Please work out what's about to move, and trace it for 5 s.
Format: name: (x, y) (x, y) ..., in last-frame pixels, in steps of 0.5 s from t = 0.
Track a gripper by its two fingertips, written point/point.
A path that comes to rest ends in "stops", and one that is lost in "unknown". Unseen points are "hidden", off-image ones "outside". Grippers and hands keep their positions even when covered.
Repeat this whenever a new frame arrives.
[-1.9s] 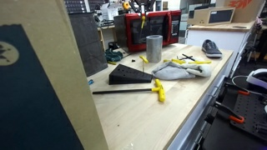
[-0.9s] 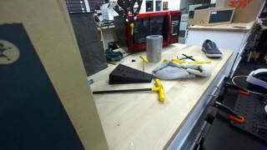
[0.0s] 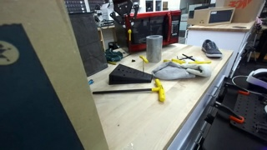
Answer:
yellow T-handle hex key: (130, 37) (124, 48) (133, 51) (142, 49) (139, 50) (131, 50) (131, 50) (141, 48) (140, 45) (129, 47) (125, 52)
gripper: (131, 32)/(128, 33) (125, 42)/(122, 43) (133, 45)/(130, 47) (141, 43)/(138, 45) (138, 44)/(135, 46) (128, 45)/(126, 47) (130, 45)/(127, 47) (140, 43)/(137, 45) (139, 41)/(137, 43) (128, 43)/(125, 44) (124, 48)/(121, 50)

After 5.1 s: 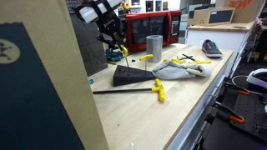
yellow T-handle hex key: (125, 53) (129, 49) (135, 47) (139, 47) (139, 47) (138, 47) (133, 51) (134, 52) (136, 53) (137, 53) (138, 54)
gripper: (125, 48)/(122, 50) (128, 44)/(125, 46) (134, 42)/(131, 44) (137, 41)/(134, 44) (137, 41)/(134, 44) (136, 41)/(134, 44) (133, 45)/(130, 47) (134, 46)/(131, 48) (136, 48)/(133, 49) (139, 48)/(136, 50) (138, 49)/(135, 51)

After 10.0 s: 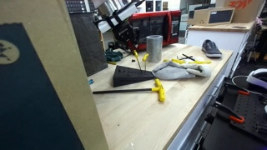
gripper: (137, 53)/(134, 55) (135, 54)/(133, 55) (135, 54)/(132, 55) (135, 54)/(132, 55) (134, 54)/(131, 56) (133, 55)/(130, 57) (134, 55)/(131, 57) (140, 55)/(131, 61) (144, 48)/(129, 57) (143, 40)/(127, 48) (141, 23)/(129, 34)

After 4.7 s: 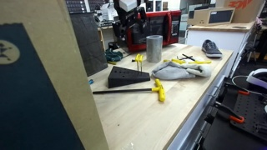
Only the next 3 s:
gripper: (141, 34)/(127, 44) (142, 15)/(131, 26) (151, 8)/(141, 17) (165, 12)/(157, 14) (178, 5)/(171, 6) outside outside

